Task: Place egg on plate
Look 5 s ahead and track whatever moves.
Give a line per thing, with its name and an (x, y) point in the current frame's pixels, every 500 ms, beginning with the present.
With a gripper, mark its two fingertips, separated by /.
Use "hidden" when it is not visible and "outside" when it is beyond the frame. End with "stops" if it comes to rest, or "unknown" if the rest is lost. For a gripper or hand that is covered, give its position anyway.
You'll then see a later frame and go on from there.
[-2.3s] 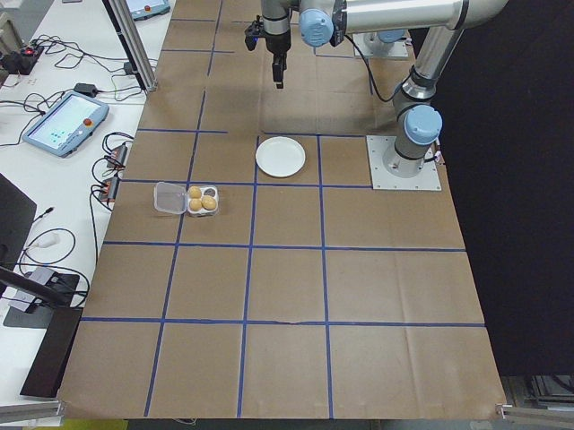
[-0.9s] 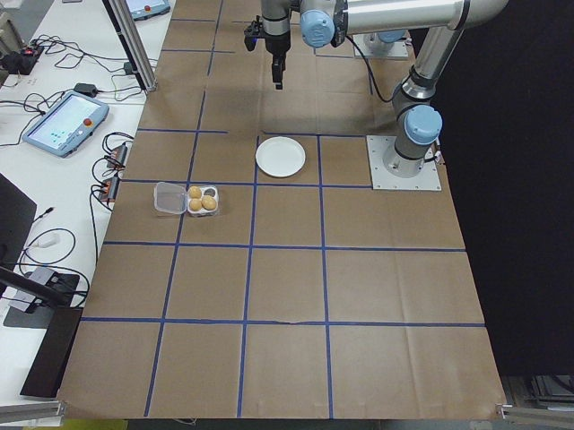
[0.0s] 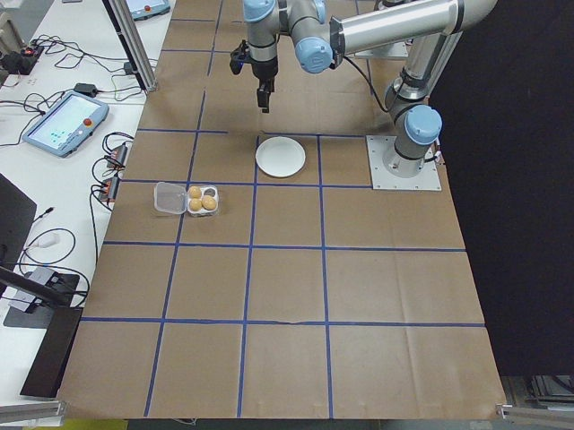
robot's left gripper: (267, 111)/(272, 93) (247, 142)/(254, 123) (219, 165)/(230, 145) (206, 193)/(217, 173) (202, 203)/(214, 183) (205, 209)/(216, 191) (207, 211)/(217, 194) (210, 211)/(218, 198) (210, 212)/(218, 196) (208, 210)/(216, 195) (205, 209)/(214, 193)

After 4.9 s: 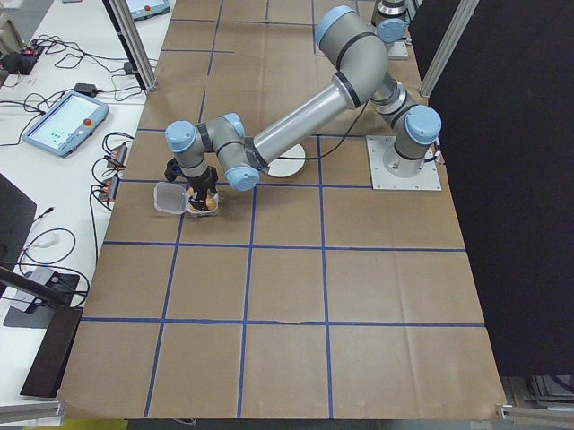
brown egg: (209, 202) (209, 202) (210, 202) (214, 197) (226, 184) (237, 170) (265, 153) (284, 153) (290, 153) (294, 150) (288, 145)
robot's left gripper: (206, 209)/(214, 193) (206, 209)/(214, 194) (208, 207)/(212, 199) (210, 204)/(210, 203) (211, 197)/(211, 196) (233, 177)/(234, 176) (266, 155)/(269, 147) (276, 157)/(283, 137) (267, 157)/(274, 138) (226, 172)/(244, 154) (198, 189)/(223, 179)

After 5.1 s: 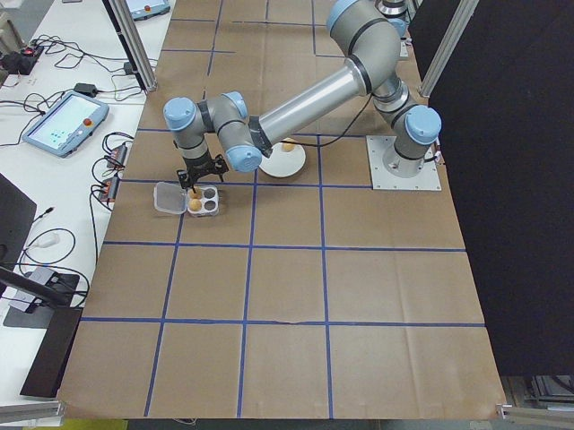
brown egg: (196, 204) (196, 204) (196, 204) (196, 204) (196, 204) (196, 204) (197, 204) (217, 186) (237, 167) (249, 161) (256, 162)
robot's left gripper: (195, 191)/(220, 181) (178, 200)/(205, 193) (181, 205)/(205, 198) (183, 206)/(207, 199) (186, 208)/(207, 201) (196, 207)/(200, 205) (198, 205)/(198, 205) (194, 194)/(194, 194) (230, 171)/(230, 171) (264, 157)/(271, 153) (272, 159)/(288, 143)

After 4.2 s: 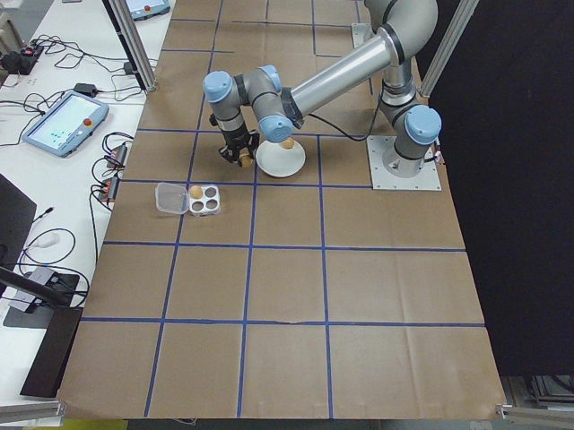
brown egg: (245, 160) (252, 162) (259, 163) (265, 164) stops
robot's left gripper: (246, 162)/(246, 162) (267, 159)/(283, 147) (272, 159)/(287, 143) (253, 162)/(265, 143) (216, 174)/(229, 156) (194, 186)/(209, 168) (184, 194)/(201, 177) (189, 197)/(205, 180) stops

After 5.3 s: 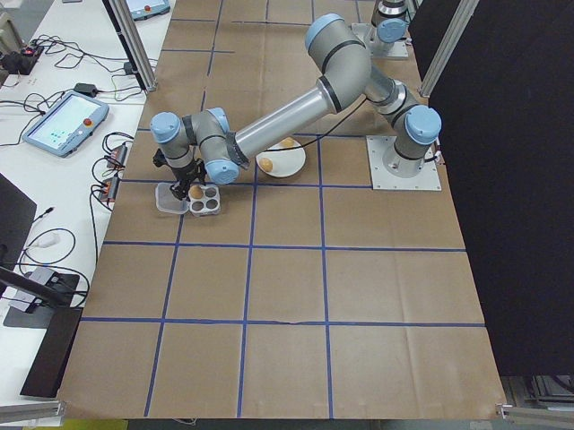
brown egg: (196, 192) (196, 192) (196, 192) (197, 189) (213, 170) (246, 155) (280, 141) (277, 147) (269, 149) (264, 150) (264, 150)
robot's left gripper: (189, 199)/(203, 184) (191, 198)/(201, 187) (197, 193)/(197, 193) (195, 190)/(195, 190) (213, 170)/(213, 170) (260, 143)/(260, 143) (280, 144)/(281, 136) (274, 150)/(278, 130) (264, 146)/(269, 127) (257, 105)/(262, 87) (269, 74)/(272, 58)

